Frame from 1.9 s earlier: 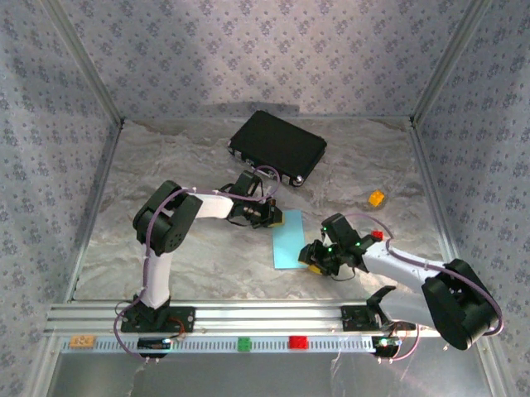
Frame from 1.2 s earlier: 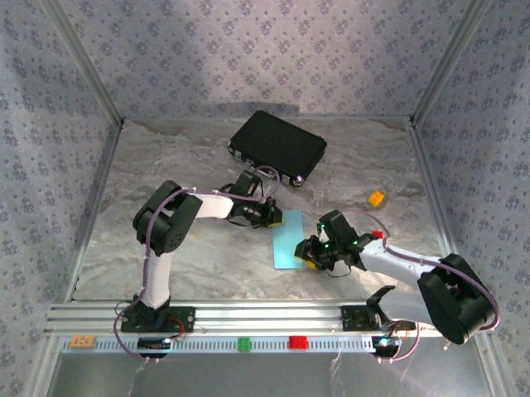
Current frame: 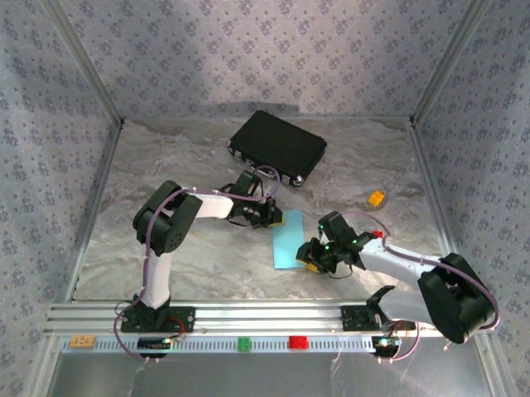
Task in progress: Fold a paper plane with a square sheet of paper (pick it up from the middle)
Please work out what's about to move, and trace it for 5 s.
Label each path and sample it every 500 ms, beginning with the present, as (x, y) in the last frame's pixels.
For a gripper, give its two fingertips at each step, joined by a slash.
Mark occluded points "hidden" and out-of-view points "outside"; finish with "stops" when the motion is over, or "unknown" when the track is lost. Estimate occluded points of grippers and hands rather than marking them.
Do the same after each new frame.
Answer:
robot's left gripper: (283, 223)/(283, 223) (283, 223)/(283, 223) (283, 223)/(283, 223) (283, 223)/(283, 223) (283, 223)/(283, 223) (283, 223)/(283, 223) (283, 223)/(284, 222) (276, 208)/(285, 205) (270, 218)/(279, 218) (283, 244)/(293, 254) (291, 251)/(300, 268)
robot's right gripper: (298, 259)/(306, 265) (297, 258)/(306, 263) (299, 259)/(308, 265) (299, 261)/(307, 266) (295, 254)/(302, 260) (291, 241)/(300, 247) (294, 239)/(297, 242) (298, 239)/(298, 240) (294, 234)/(297, 237) stops

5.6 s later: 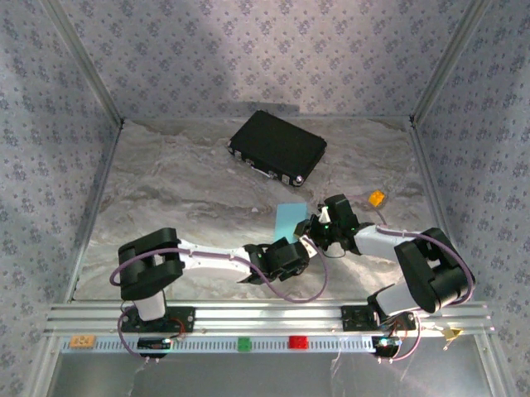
robot's left gripper: (287, 246)/(296, 260) (292, 248)/(295, 253) (293, 250)/(293, 250) (293, 243)/(293, 243) (291, 242)/(291, 242) (293, 243)/(293, 243) (295, 242)/(295, 242) (292, 241)/(292, 241) (286, 238)/(286, 238) stops
robot's right gripper: (294, 233)/(297, 236) (294, 233)/(297, 235) (302, 228)/(307, 233) (310, 240)/(312, 243) (298, 252)/(298, 252) (306, 253)/(306, 253) (304, 246)/(305, 247) (305, 252)/(306, 252) (306, 252)/(306, 252) (307, 252)/(307, 252) (301, 250)/(302, 250)

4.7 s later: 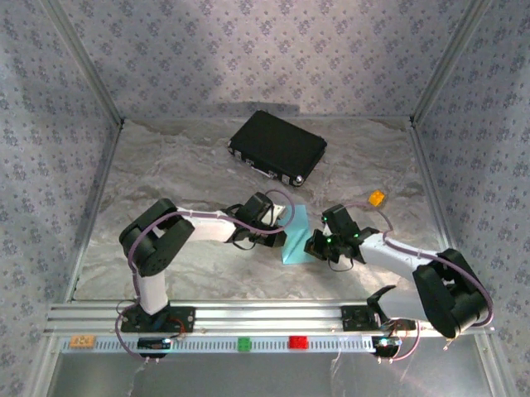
robot's right gripper: (305, 250)/(307, 251) (302, 251)/(302, 251) (302, 251)/(302, 251) (302, 251)/(302, 251) (302, 251)/(302, 251) (303, 251)/(303, 251) (303, 250)/(303, 251) (303, 250)/(303, 250) (301, 238)/(301, 238) (293, 234)/(293, 234) (297, 243)/(297, 243)

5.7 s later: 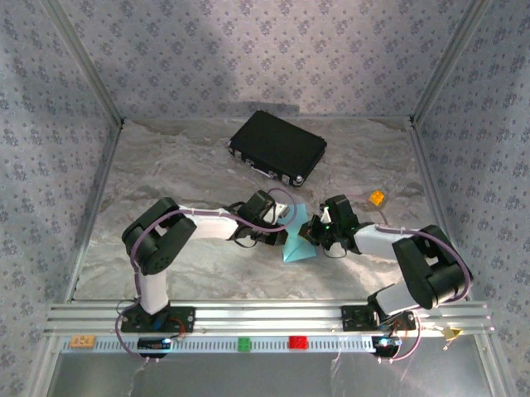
robot's left gripper: (286, 240)/(286, 240) (286, 240)/(286, 240) (286, 240)/(286, 240) (286, 240)/(286, 240) (286, 240)/(286, 240) (285, 240)/(287, 240) (286, 234)/(289, 235) (299, 244)/(299, 244) (297, 250)/(297, 250) (295, 254)/(295, 254) (294, 258)/(294, 258)
robot's right gripper: (299, 234)/(299, 234) (302, 230)/(302, 230) (305, 233)/(305, 234) (313, 227)/(313, 228) (298, 234)/(298, 234) (299, 239)/(299, 239) stops

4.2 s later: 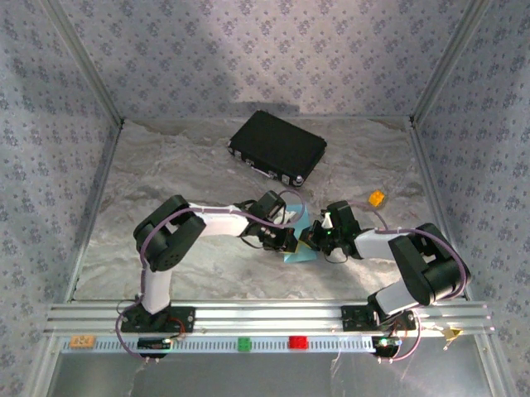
robot's left gripper: (296, 252)/(296, 252) (295, 256)/(295, 256) (294, 259)/(294, 259) (292, 261)/(292, 261) (290, 265)/(290, 265) (297, 259)/(297, 259) (290, 266)/(290, 266) (295, 256)/(295, 256) (292, 253)/(292, 253) stops

